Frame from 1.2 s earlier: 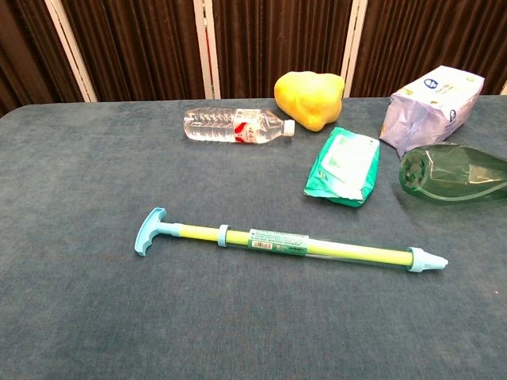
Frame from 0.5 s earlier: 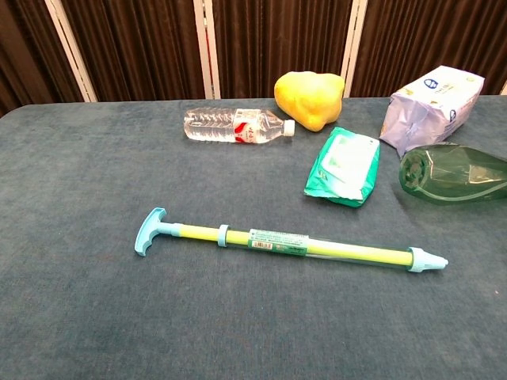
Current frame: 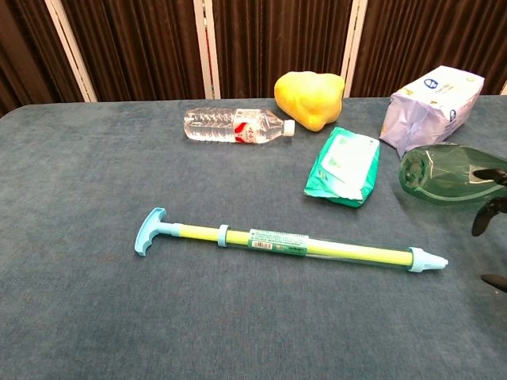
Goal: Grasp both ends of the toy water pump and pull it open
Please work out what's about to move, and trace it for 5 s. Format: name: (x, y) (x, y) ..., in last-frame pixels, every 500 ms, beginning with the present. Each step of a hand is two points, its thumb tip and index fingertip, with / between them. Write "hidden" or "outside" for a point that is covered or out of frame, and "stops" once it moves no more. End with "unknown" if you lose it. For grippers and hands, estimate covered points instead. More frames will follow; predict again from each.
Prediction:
blue and yellow toy water pump: (290, 244) (290, 244) (290, 244) (290, 244) (289, 245) (295, 228) (297, 230) (306, 220) (317, 210) (326, 204) (338, 196)
left robot hand: outside outside outside outside outside outside (93, 200)/(109, 154) (133, 206)/(146, 157) (178, 213)/(187, 165) (205, 216)/(212, 174) (219, 211)/(220, 185)
right robot hand: (482, 277)/(475, 234) (445, 279)/(440, 238) (417, 276)/(412, 236) (397, 274)/(395, 245) (388, 272)/(392, 250) (387, 268)/(395, 246) (388, 268)/(396, 247) (393, 250)/(401, 228) (400, 234)/(408, 213) (407, 225)/(415, 205) (420, 214)/(428, 193)

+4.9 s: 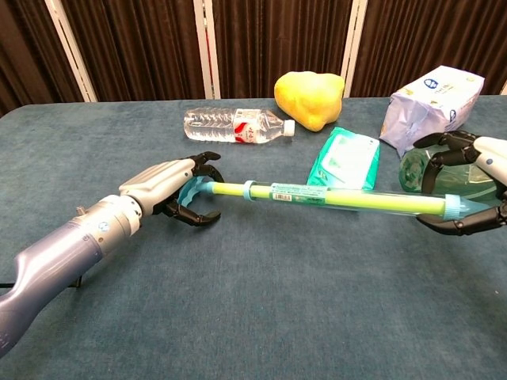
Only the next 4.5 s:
blue and yellow toy water pump: (336, 198) (346, 189) (343, 177) (338, 167) (341, 162) (346, 153) (354, 155) (357, 151) (353, 174) (345, 215)
left robot hand: (219, 214)/(222, 184) (216, 199)/(212, 191) (203, 180)/(194, 181) (177, 168)/(167, 171) (150, 159)/(139, 163) (122, 150)/(111, 153) (108, 152)/(96, 157) (107, 161)/(101, 144) (117, 181)/(118, 115) (120, 192)/(120, 103)
right robot hand: (417, 217)/(425, 196) (433, 203)/(441, 182) (441, 195)/(450, 173) (463, 186)/(473, 166) (490, 183)/(500, 163) outside outside outside outside outside

